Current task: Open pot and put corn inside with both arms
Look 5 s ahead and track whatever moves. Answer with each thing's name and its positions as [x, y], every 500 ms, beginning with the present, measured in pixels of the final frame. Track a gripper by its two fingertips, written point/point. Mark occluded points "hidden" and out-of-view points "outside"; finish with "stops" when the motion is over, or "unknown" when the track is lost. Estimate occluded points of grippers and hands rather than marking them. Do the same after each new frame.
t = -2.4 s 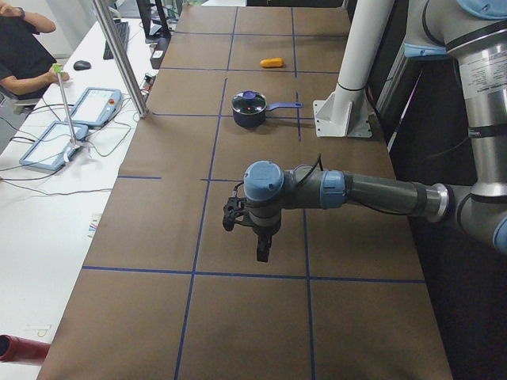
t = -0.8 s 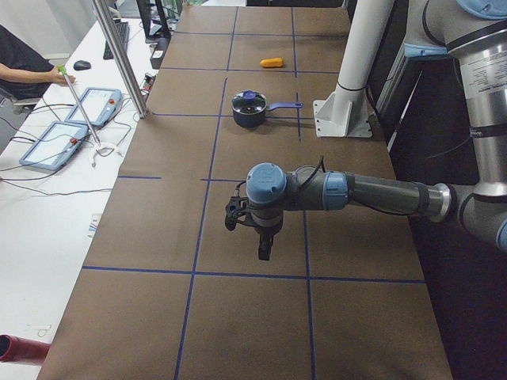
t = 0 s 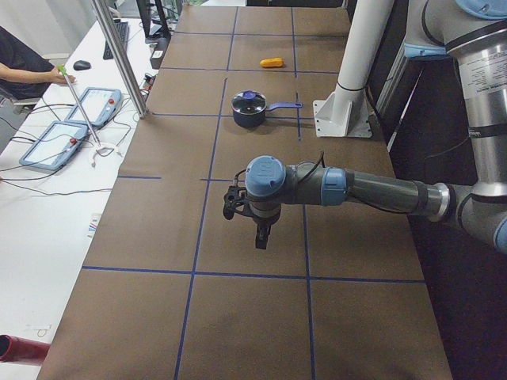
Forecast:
glass lid with blue knob: [249, 101] [249, 101] [249, 101] [249, 101] [249, 101] [249, 101] [249, 101] [248, 100] [248, 122] [248, 144] [248, 160]
robot's left gripper: [260, 233]/[265, 206] [254, 167]/[257, 145] [266, 114]/[267, 98] [261, 99]/[261, 87] [255, 98]/[254, 87] [253, 101]/[252, 90] [250, 102]/[249, 91] [247, 95]/[246, 86] [246, 112]/[247, 102] [247, 146]/[249, 137] [248, 161]/[250, 151]

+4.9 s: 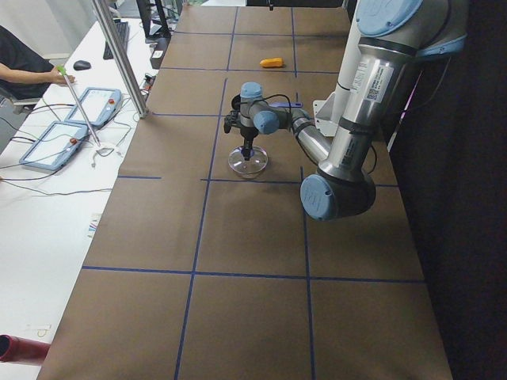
yellow corn cob: [272, 63] [272, 63] [272, 63] [272, 63] [272, 63] [272, 63] [265, 71] [258, 80] [253, 88] [250, 94] hidden
robot's left gripper: [247, 159]/[249, 149] [249, 163]/[252, 152] [248, 161]/[251, 146] [247, 182]/[250, 163] [249, 189]/[253, 169] stops
robot's right gripper: [272, 10]/[269, 6] [272, 10]/[269, 6] [269, 15]/[267, 11] [264, 44]/[265, 38] [270, 63]/[270, 57] [273, 67]/[273, 61] [273, 67]/[272, 65] [261, 82]/[262, 79] [254, 93]/[256, 90] [252, 95]/[255, 93] [250, 93]/[256, 87]

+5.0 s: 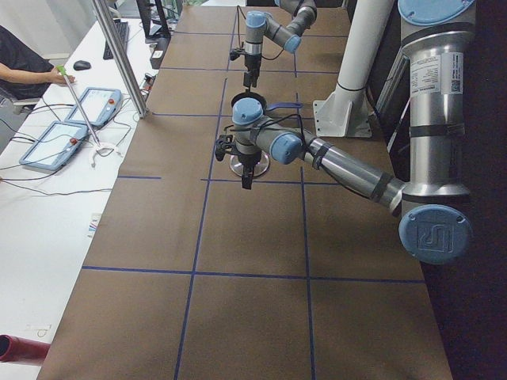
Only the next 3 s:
robot's left gripper: [249, 188]/[253, 167] [248, 191]/[252, 170] [242, 214]/[251, 193] [241, 253]/[251, 227] [248, 252]/[257, 225] [251, 255]/[259, 228] [252, 255]/[260, 228]
robot's right gripper: [250, 94]/[256, 87] [248, 58]/[252, 53] [253, 23]/[253, 18] [263, 8]/[261, 3] stops

